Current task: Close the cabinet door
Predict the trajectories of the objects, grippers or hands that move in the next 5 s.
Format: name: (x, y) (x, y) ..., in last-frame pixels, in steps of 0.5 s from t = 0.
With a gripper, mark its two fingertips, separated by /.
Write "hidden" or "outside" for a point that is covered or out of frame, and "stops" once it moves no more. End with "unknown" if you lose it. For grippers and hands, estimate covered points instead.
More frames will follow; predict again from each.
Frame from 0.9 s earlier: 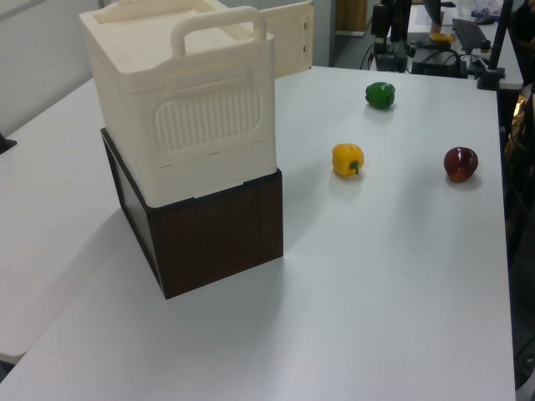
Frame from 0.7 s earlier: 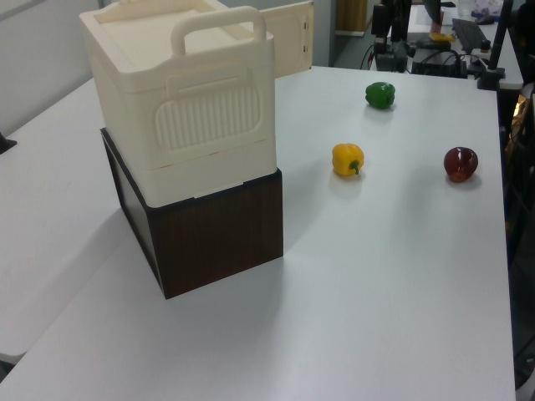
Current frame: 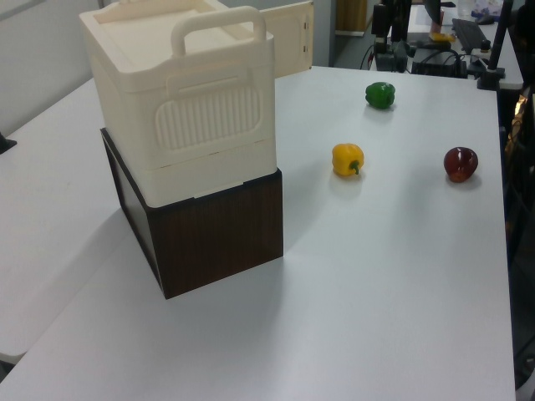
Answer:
gripper: (395, 42)/(381, 54) (395, 42)/(381, 54) (395, 43)/(381, 54) (392, 54)/(390, 56) (388, 53)/(388, 53) (376, 50)/(376, 50) (366, 41)/(366, 41) (340, 35)/(340, 35) (310, 23)/(310, 24) (295, 26)/(295, 26) (298, 35)/(298, 36)

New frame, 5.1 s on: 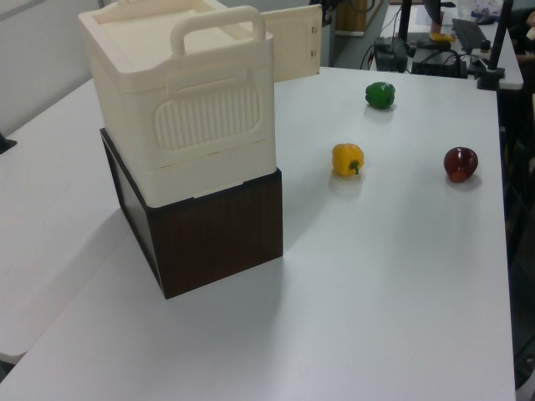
cream plastic cabinet door: (271, 48) (275, 55) (274, 63) (267, 69) (262, 73) (258, 75) (254, 77) hidden hidden hidden hidden
gripper: (300, 35)/(300, 36) (304, 46)/(304, 46) (292, 67)/(293, 69) (283, 78)/(287, 82) (280, 85)/(283, 88) (276, 89)/(278, 91) (267, 92)/(268, 93) (255, 90)/(257, 92) (253, 89)/(254, 92) (270, 96)/(272, 98) (340, 76)/(340, 77)

